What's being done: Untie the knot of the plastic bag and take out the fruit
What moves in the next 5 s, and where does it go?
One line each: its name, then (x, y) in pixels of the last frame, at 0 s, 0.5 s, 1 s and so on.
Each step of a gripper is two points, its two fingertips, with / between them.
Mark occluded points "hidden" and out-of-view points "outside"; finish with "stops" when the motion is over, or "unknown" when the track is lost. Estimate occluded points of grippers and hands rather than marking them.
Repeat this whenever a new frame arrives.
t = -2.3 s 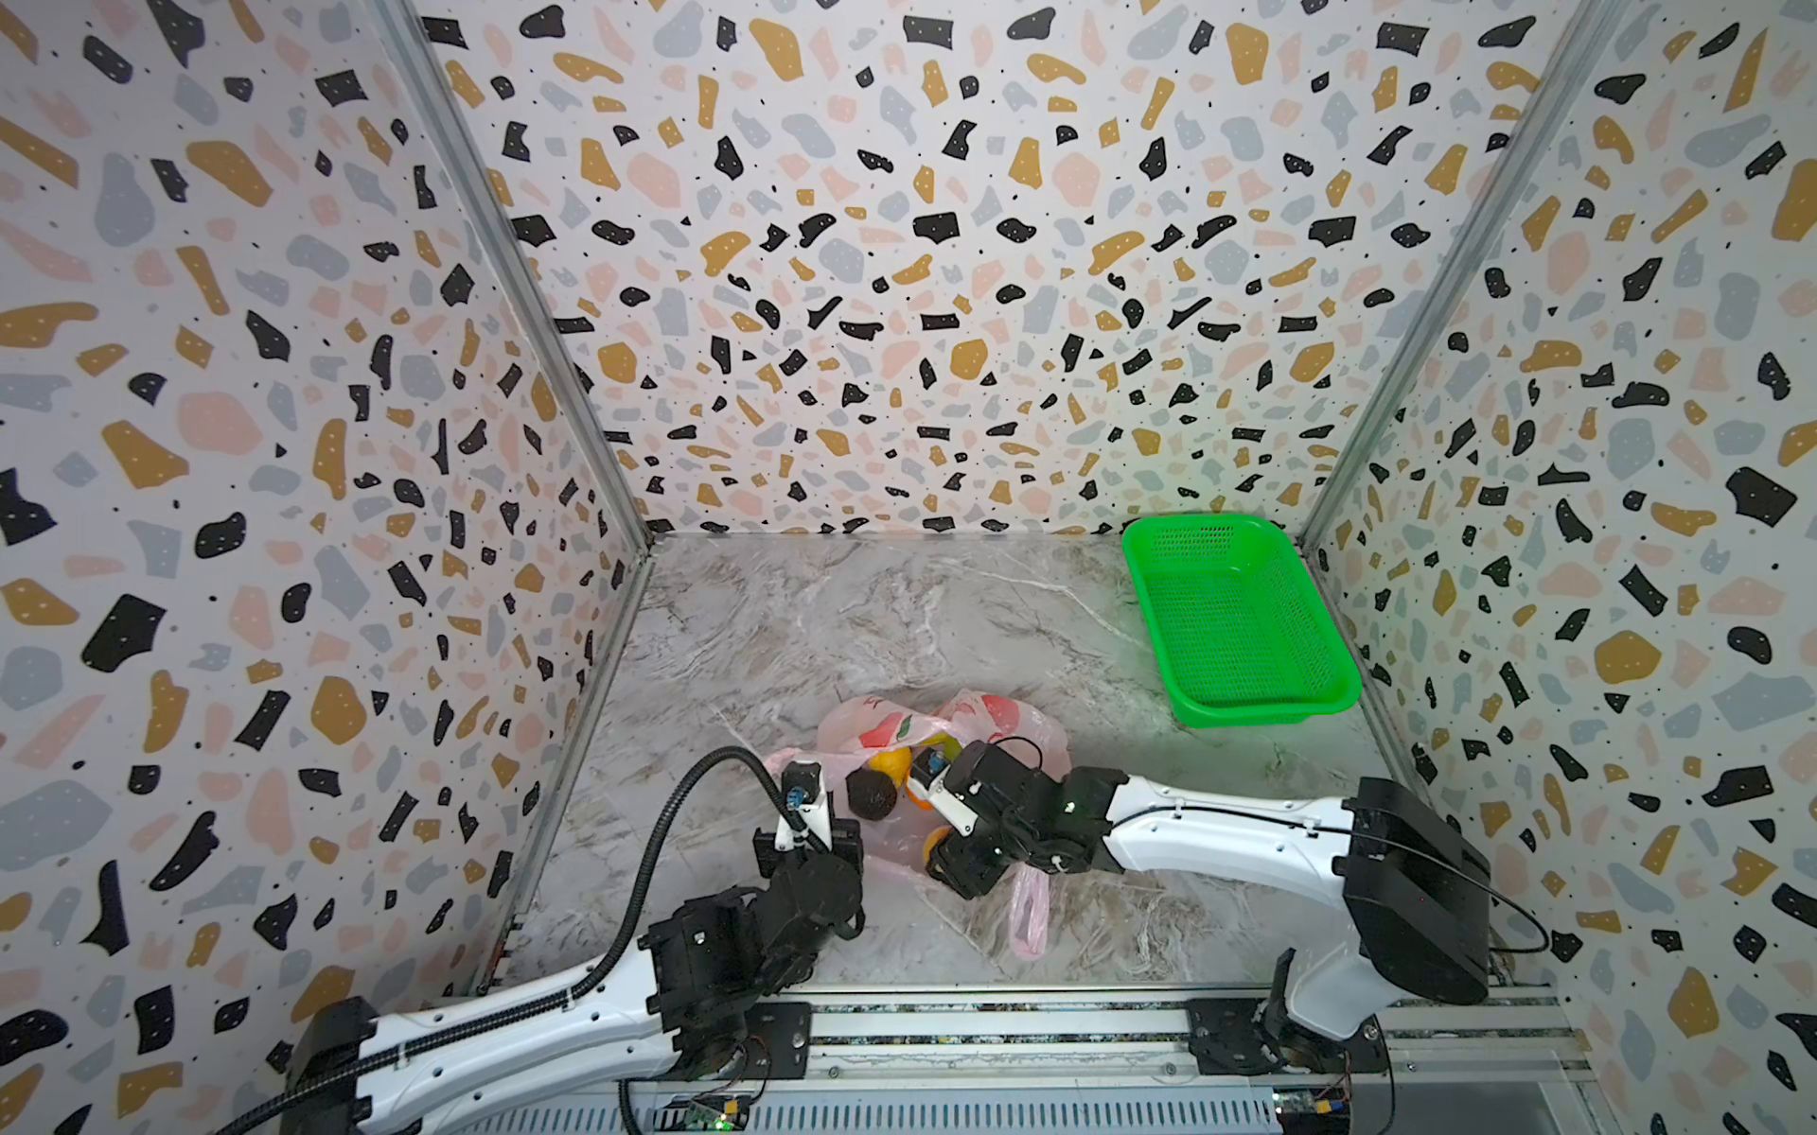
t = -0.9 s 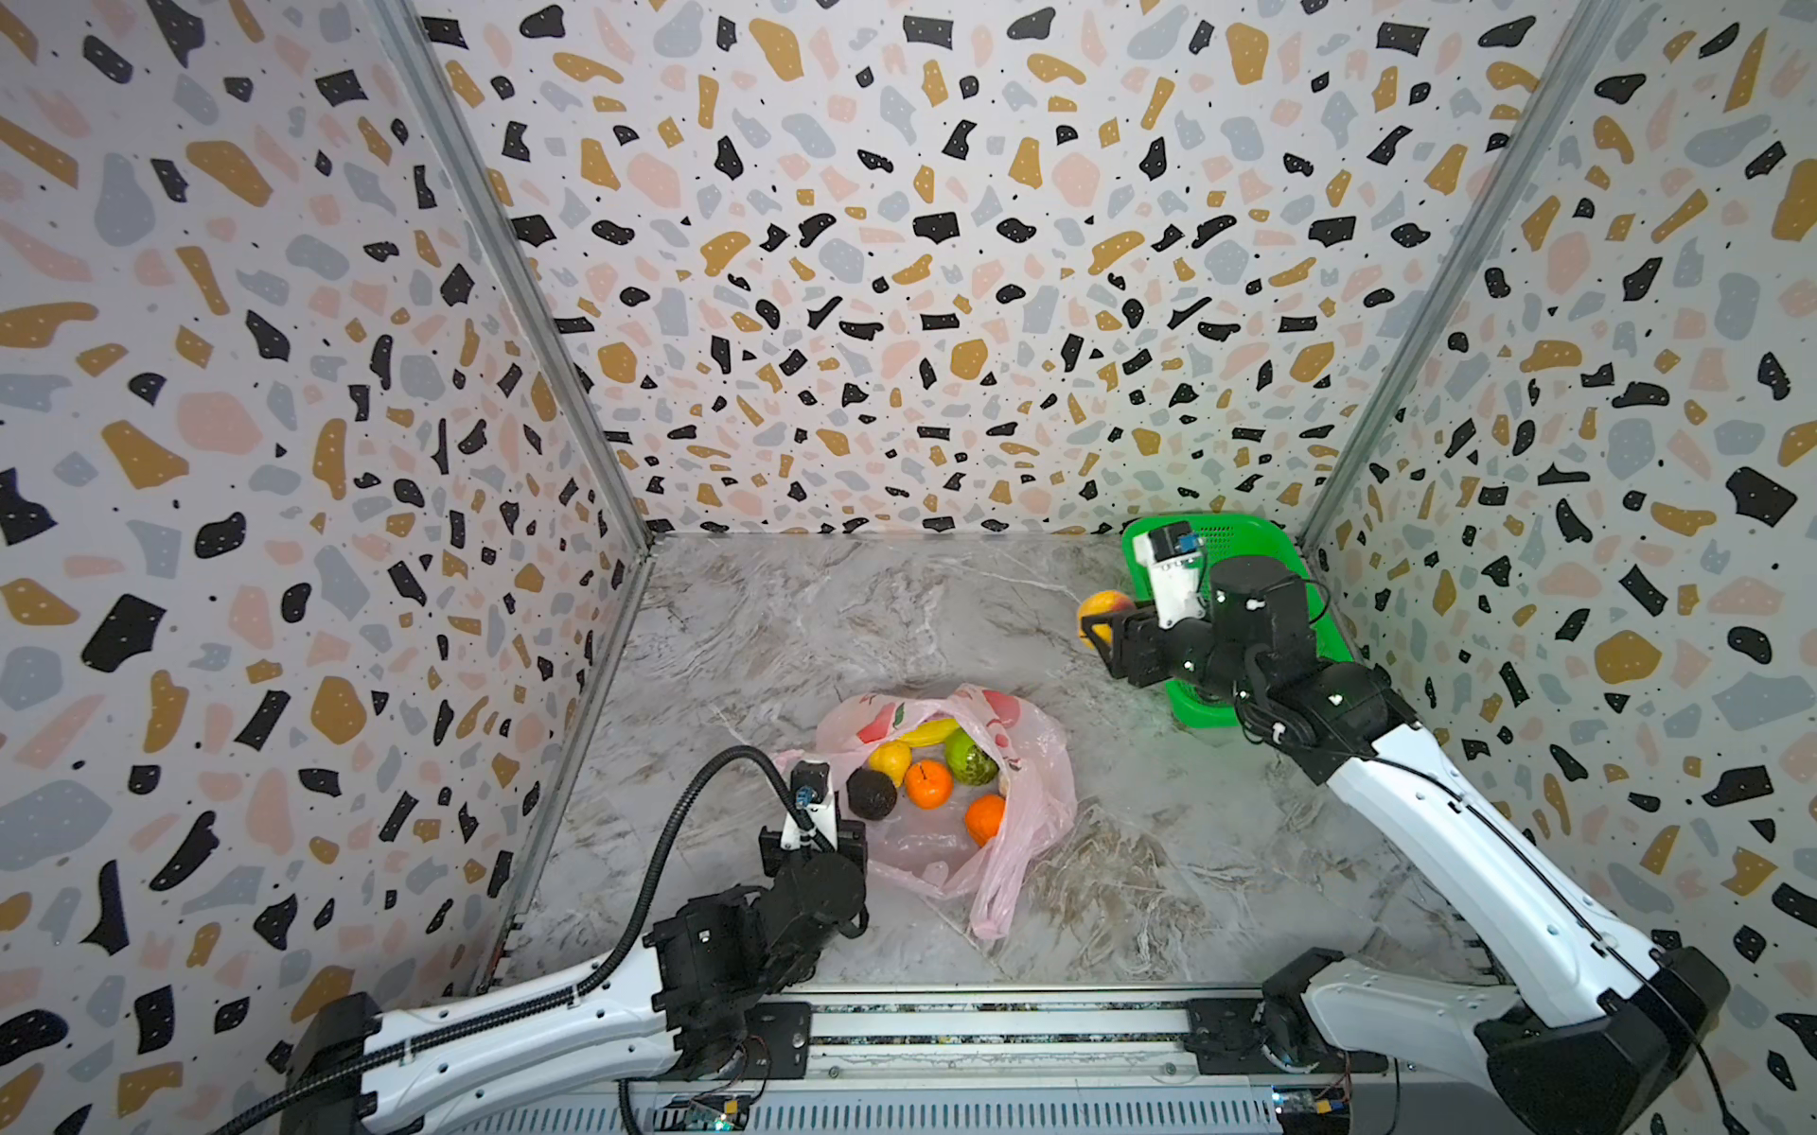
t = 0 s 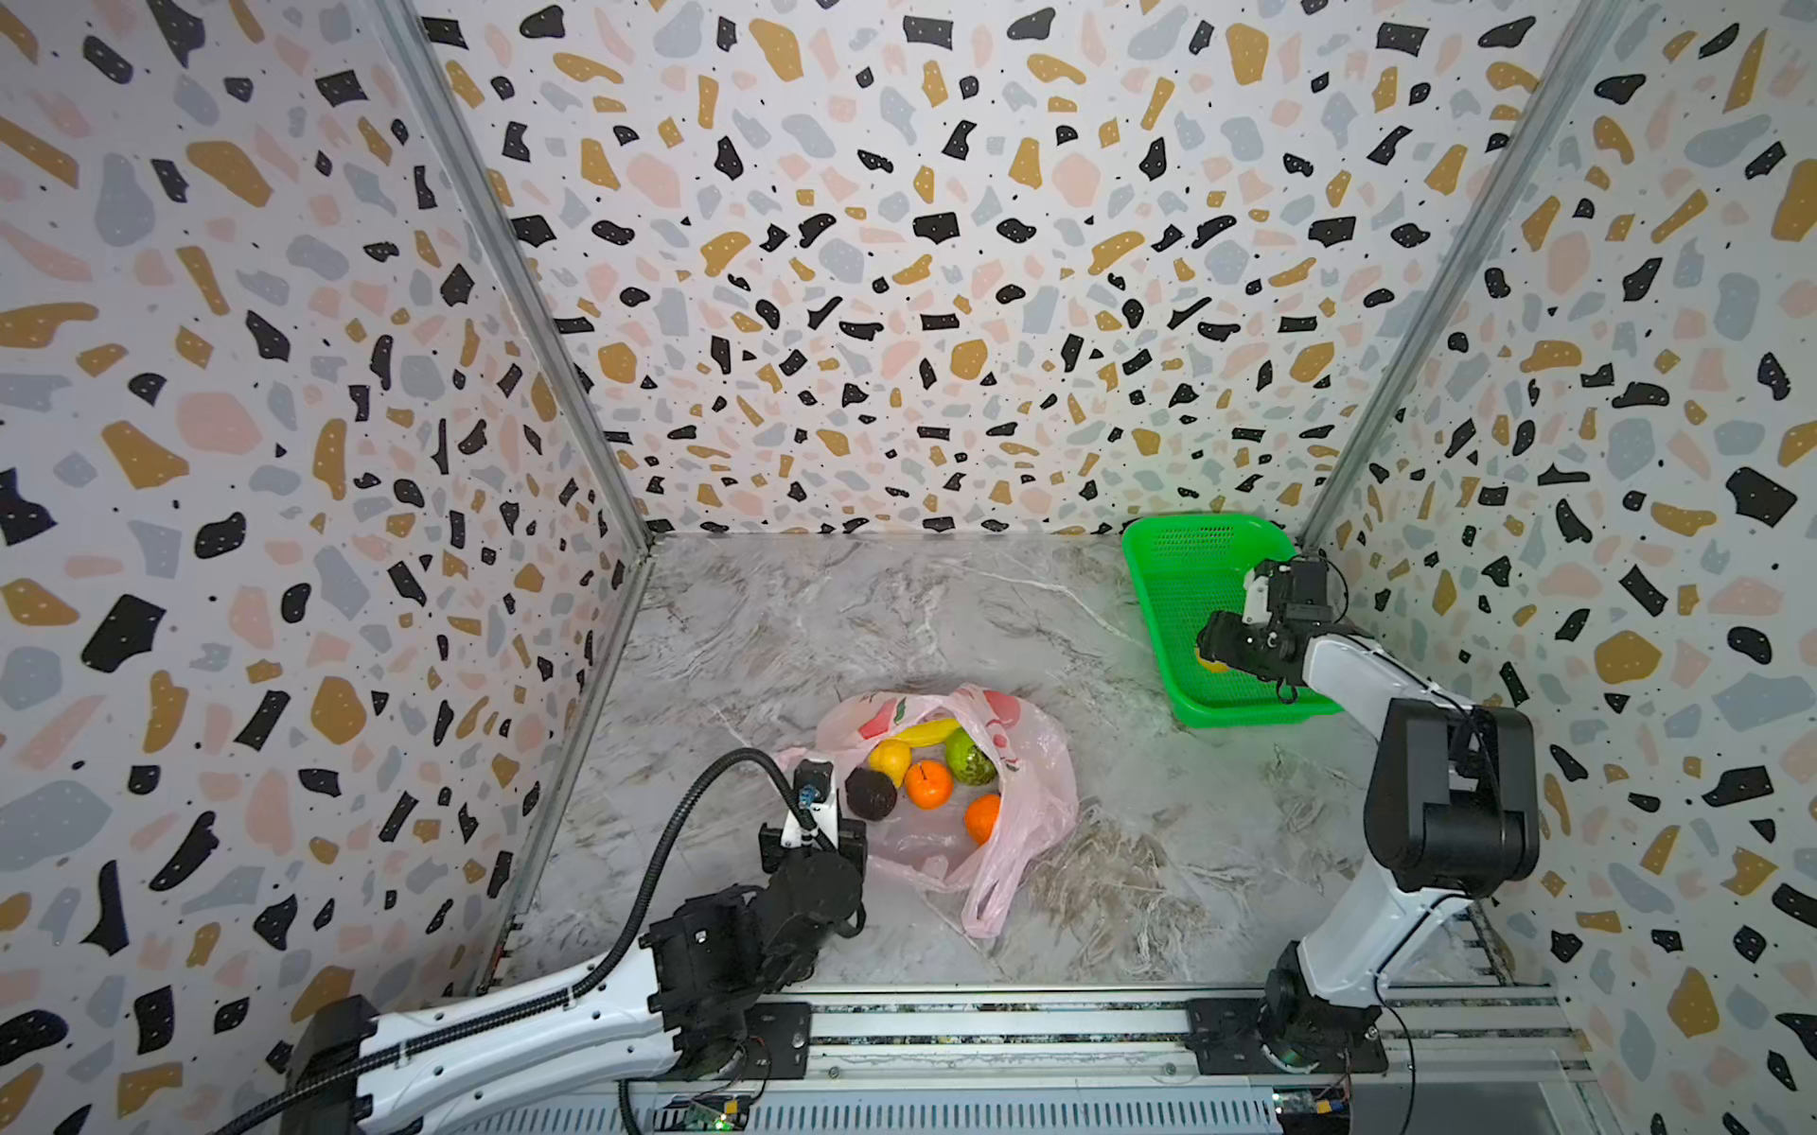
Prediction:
right gripper: (1201, 655)/(1215, 633) (1201, 647)/(1215, 616) (1192, 630)/(1207, 602) (1002, 715)/(1033, 690) (923, 786)/(956, 754) (918, 835)/(947, 801) (939, 858)/(959, 824) (944, 847)/(967, 814) (943, 829)/(975, 800) (966, 842)/(1001, 812) (971, 843)/(1005, 813)

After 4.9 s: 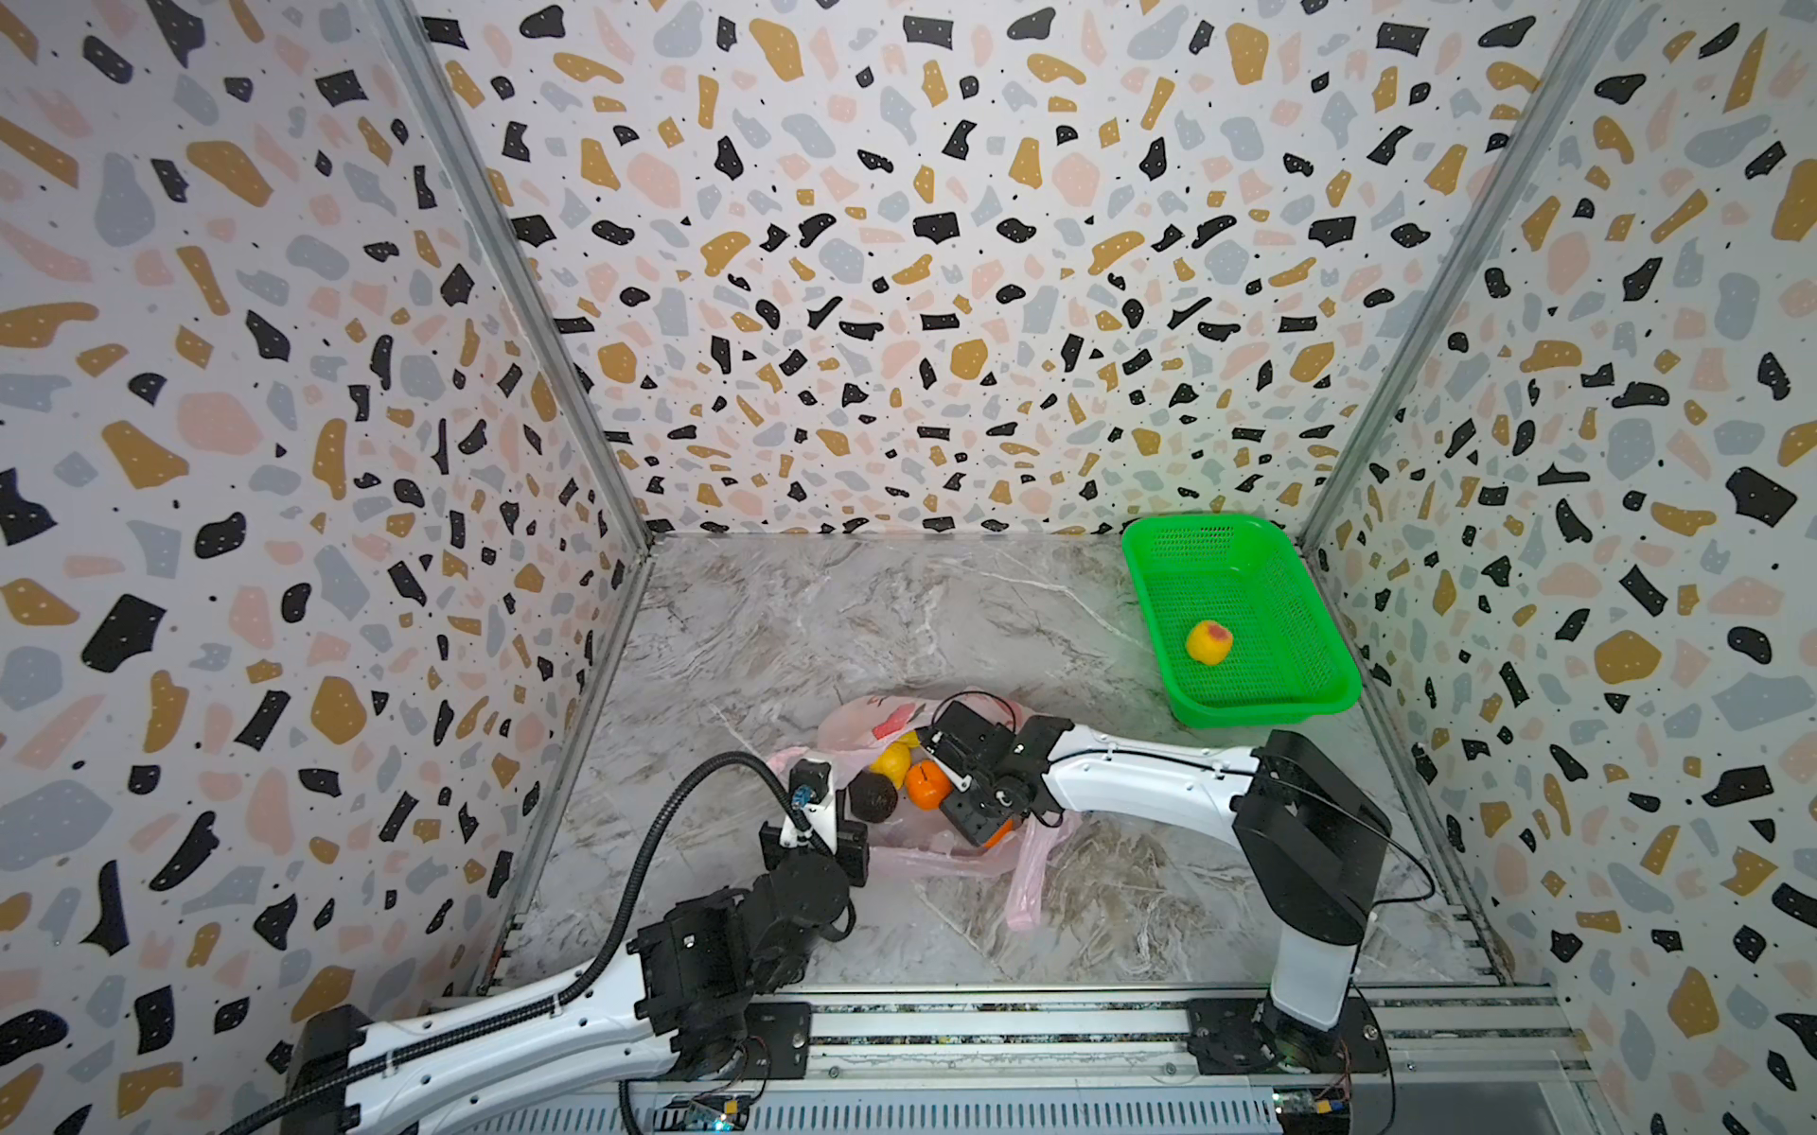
orange fruit: (991, 826) (967, 821) (937, 814) (1046, 705) (1187, 638) (1226, 662) (1227, 690) (1241, 690) stops
right gripper: (974, 840)/(1008, 812) (949, 835)/(983, 808) (917, 817)/(951, 797) (1028, 693)/(1062, 689) (1173, 628)/(1198, 621) (1211, 646)/(1229, 628) (1188, 640)/(1202, 608) (1099, 652)/(1122, 626) (1012, 736)/(1038, 707) (926, 820)/(954, 787) (918, 857)/(944, 823)

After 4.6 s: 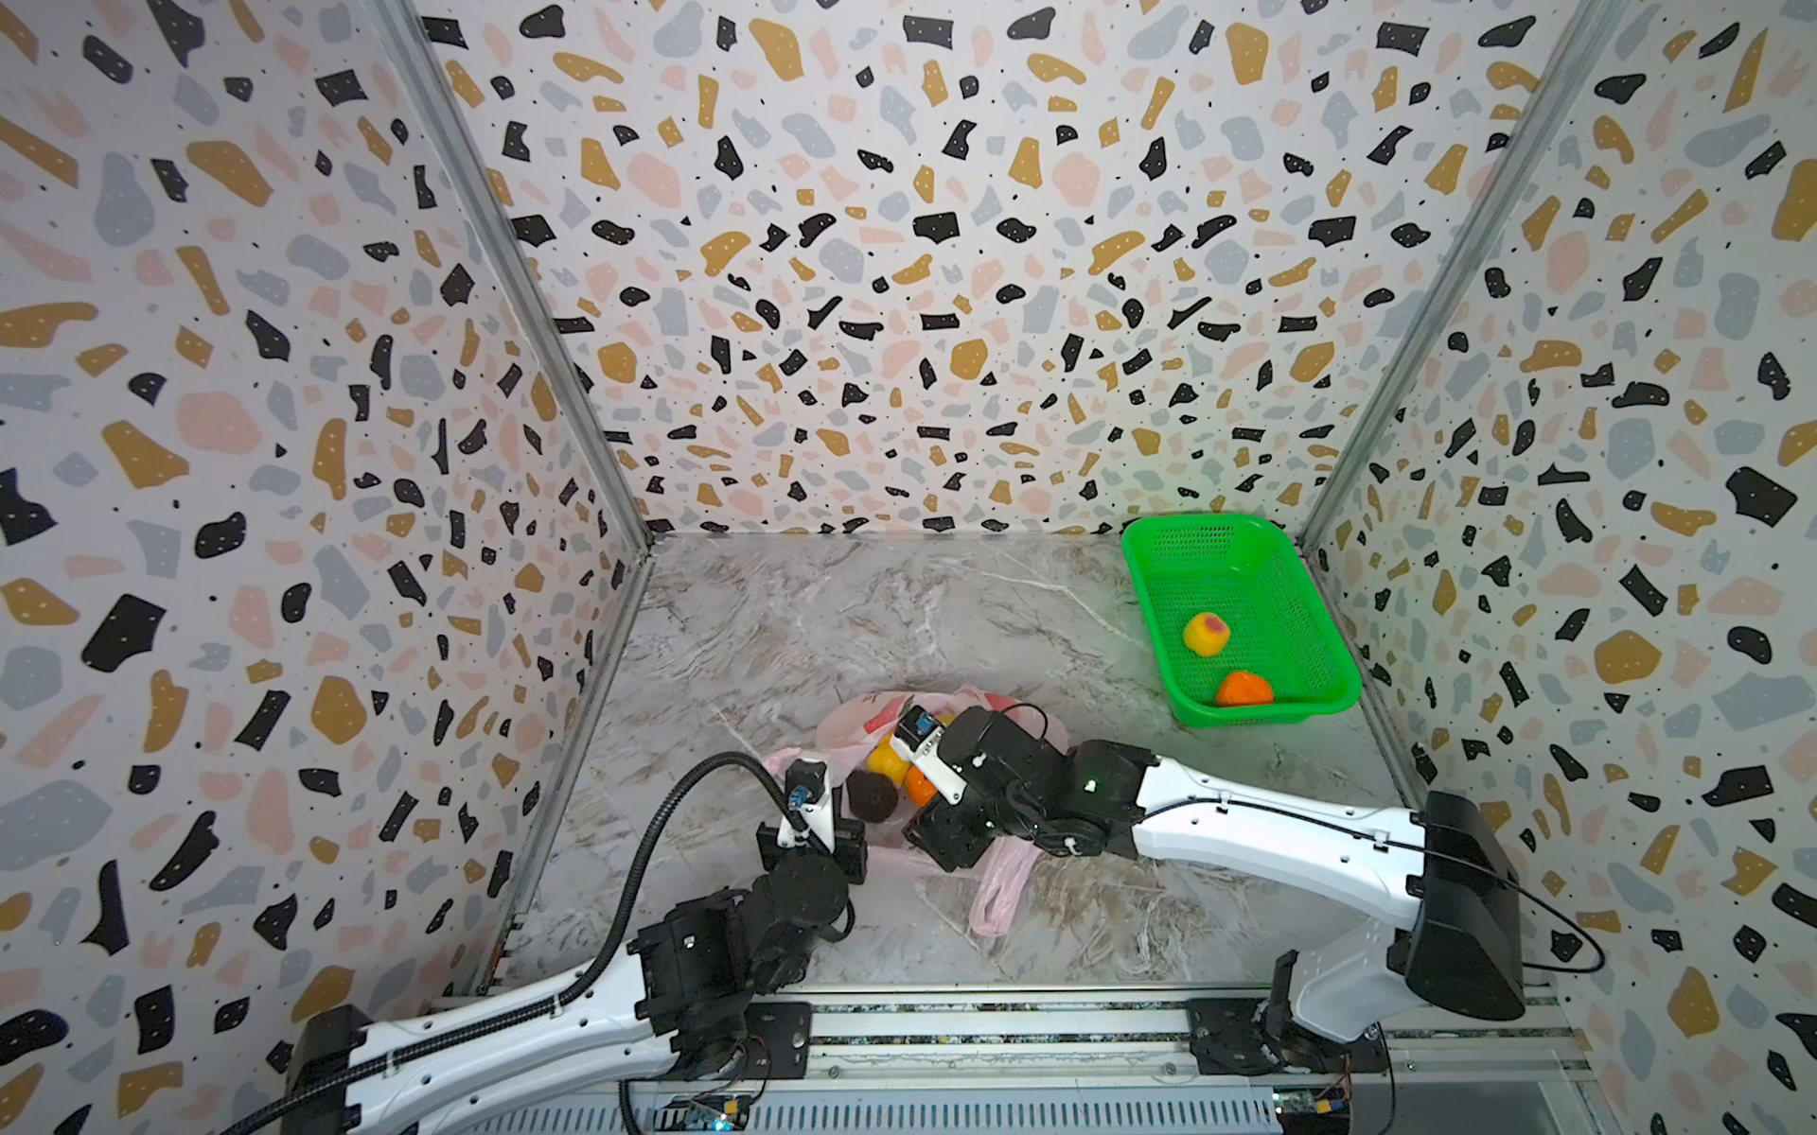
small orange fruit: (926, 783) hidden hidden hidden hidden hidden (919, 799) (984, 743) (1088, 651) (1220, 625) (1209, 655)
right gripper: (908, 837)/(937, 803) (920, 863)/(945, 829) (914, 851)/(945, 823) (904, 809)/(938, 783) (906, 813)/(940, 788) (905, 814)/(938, 787) (905, 824)/(930, 790) (967, 766)/(996, 733) (1068, 671)/(1101, 643) (1200, 647)/(1225, 622) (1195, 670)/(1212, 644)

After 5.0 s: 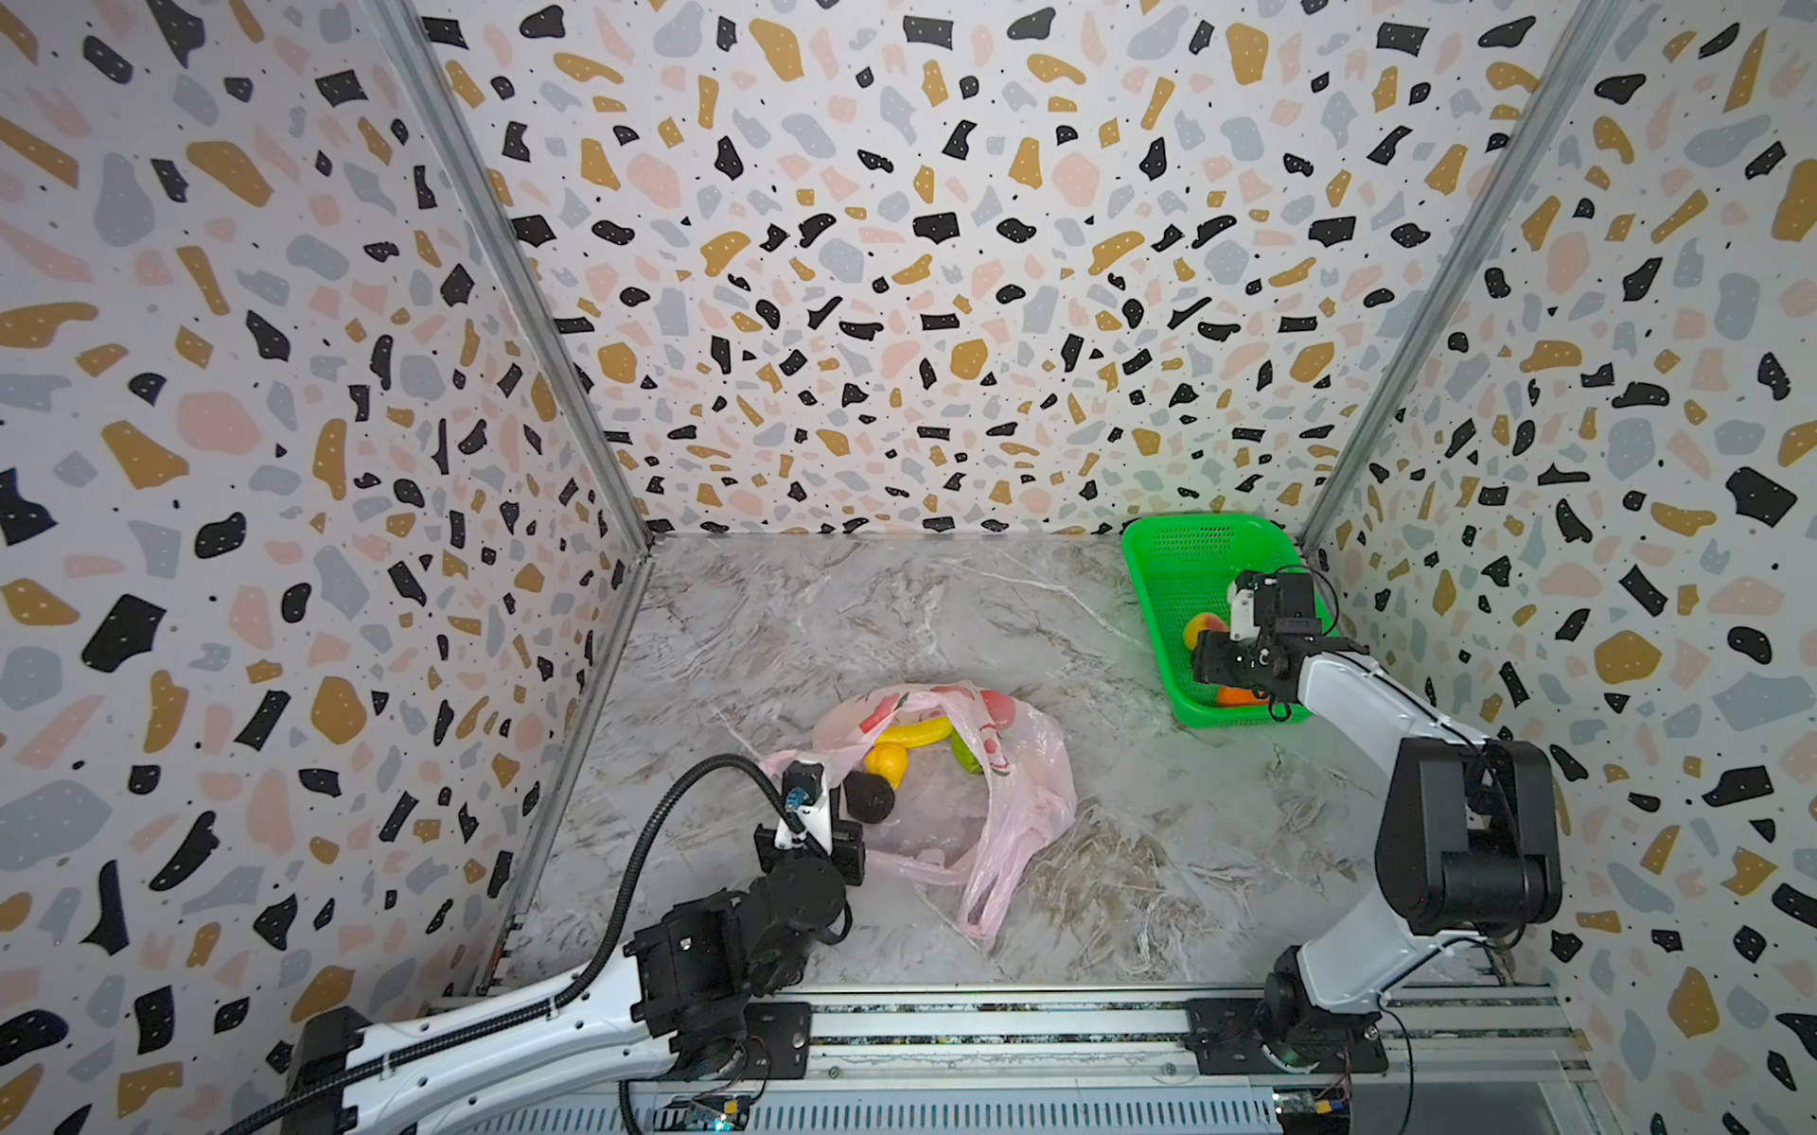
right gripper: (1195, 670)/(1212, 644) (1190, 670)/(1204, 633) (1090, 658)/(1113, 636) (937, 806)/(968, 780) (912, 850)/(942, 821) (921, 853)/(947, 825) (908, 848)/(937, 820) (923, 789)/(956, 764) (937, 759)/(970, 735) (937, 752)/(968, 729) (928, 779)/(956, 755)

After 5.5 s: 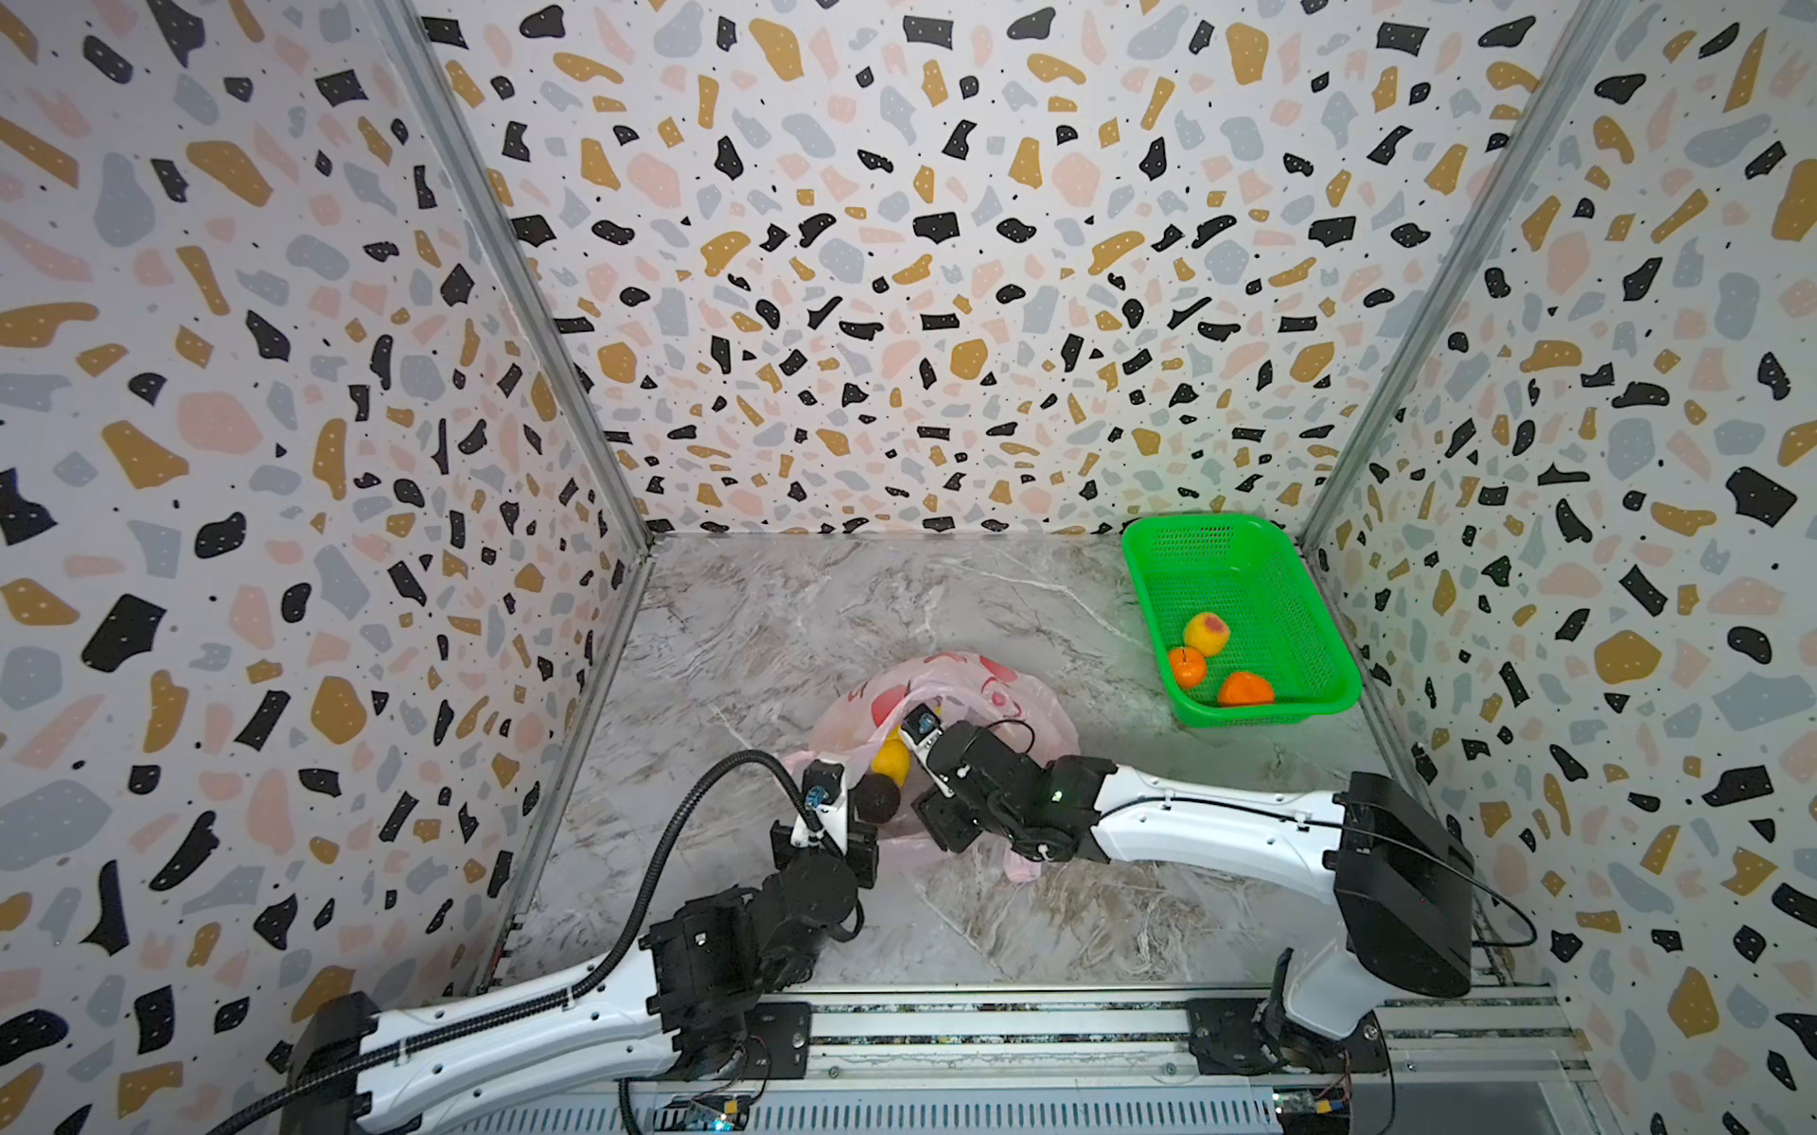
bumpy green fruit: hidden hidden hidden hidden (936, 823) (1032, 750) (1157, 658) hidden hidden hidden hidden
right gripper: (917, 812)/(943, 786) (911, 776)/(943, 750) (911, 785)/(943, 757) (914, 819)/(943, 786) (920, 847)/(945, 809) (1015, 771)/(1039, 737) (1138, 672)/(1163, 646) (1205, 639)/(1225, 613) (1222, 652)/(1237, 618) (1207, 638)/(1221, 604) (1058, 719)/(1086, 689)

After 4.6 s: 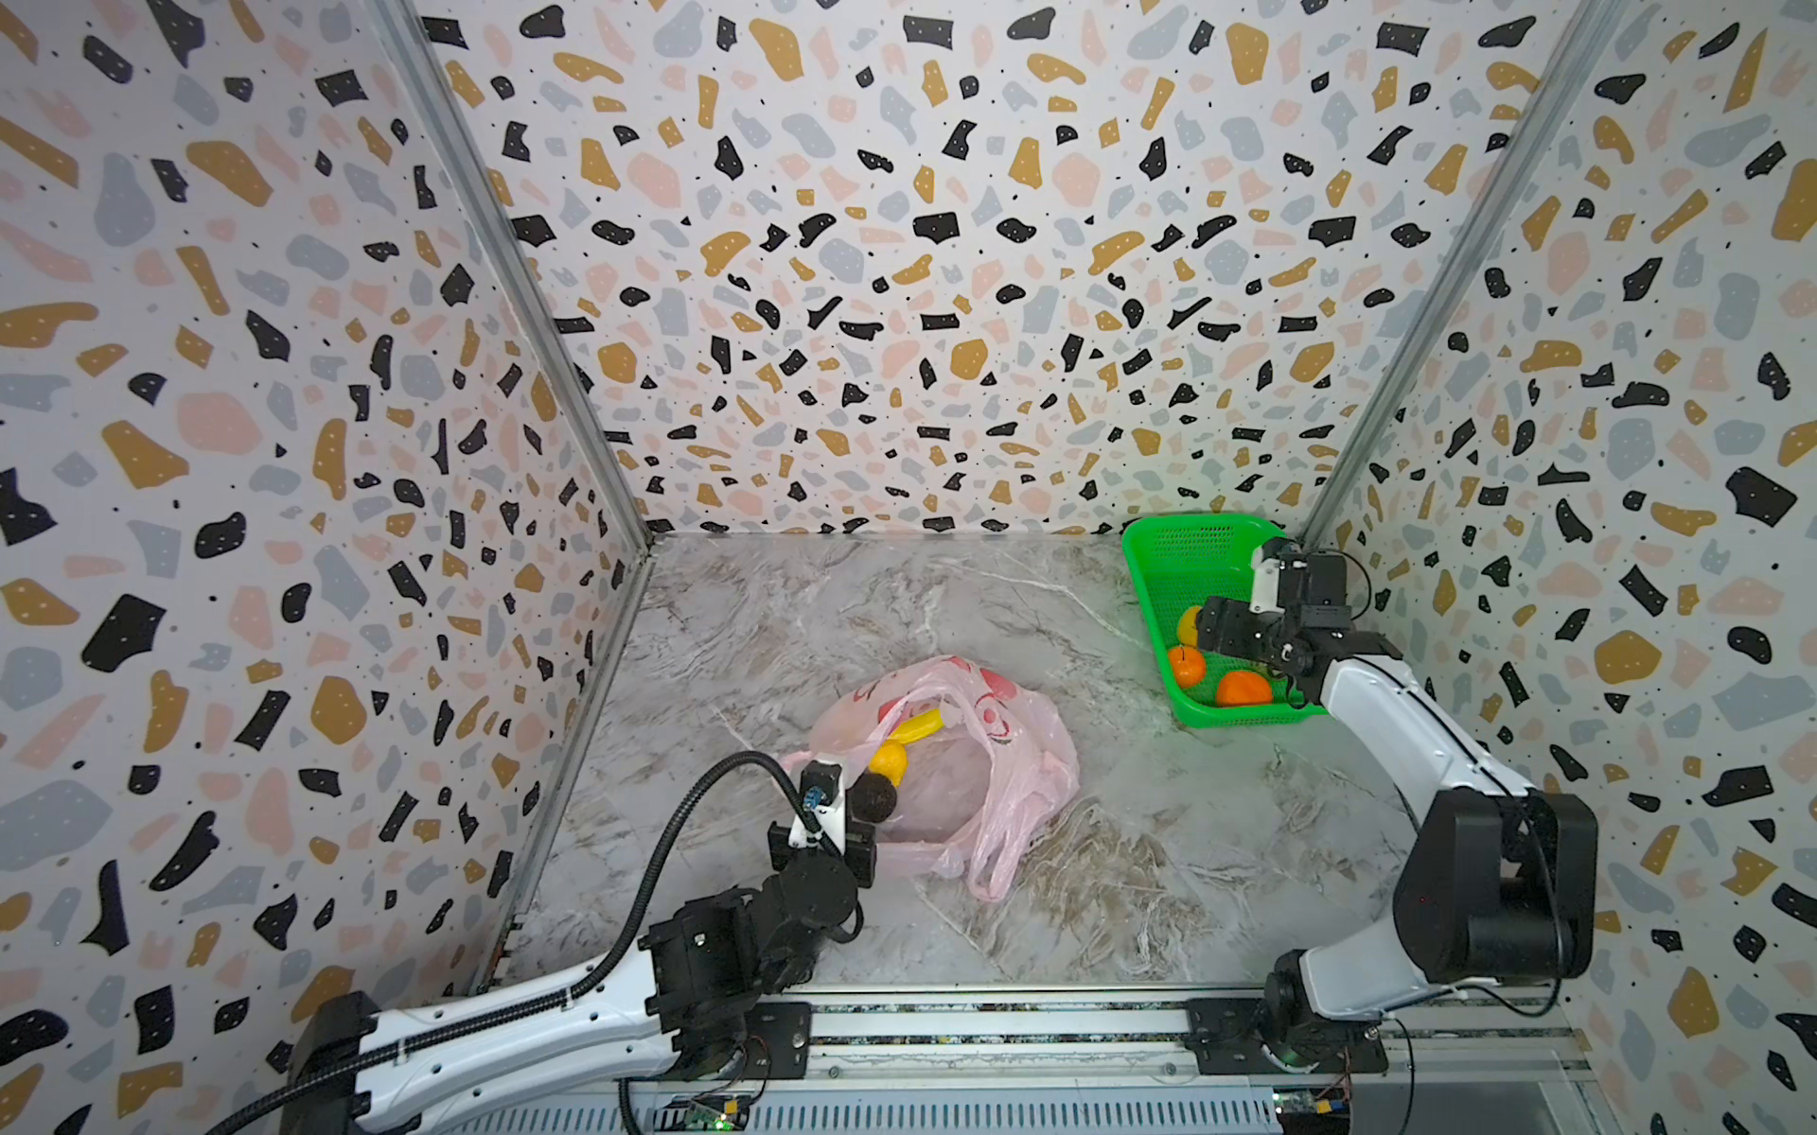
pink plastic bag: (945, 766) (945, 766) (943, 767) (939, 776) (932, 803) (926, 798) (928, 779) (924, 781) (918, 775) (925, 779) (931, 783)
dark round fruit: (872, 797) (872, 797) (872, 797) (870, 797) (864, 794) (858, 794) (860, 795) (857, 797) (861, 800) (893, 813) (926, 826)
right gripper: (1198, 636)/(1212, 602) (1008, 750)/(1040, 720) (930, 797)/(965, 768) (902, 829)/(935, 799) (907, 881)/(933, 848) (883, 854)/(909, 825) (858, 810)/(876, 779) (848, 817)/(868, 783) (849, 817)/(872, 785) (880, 830)/(903, 796) (911, 843)/(934, 806)

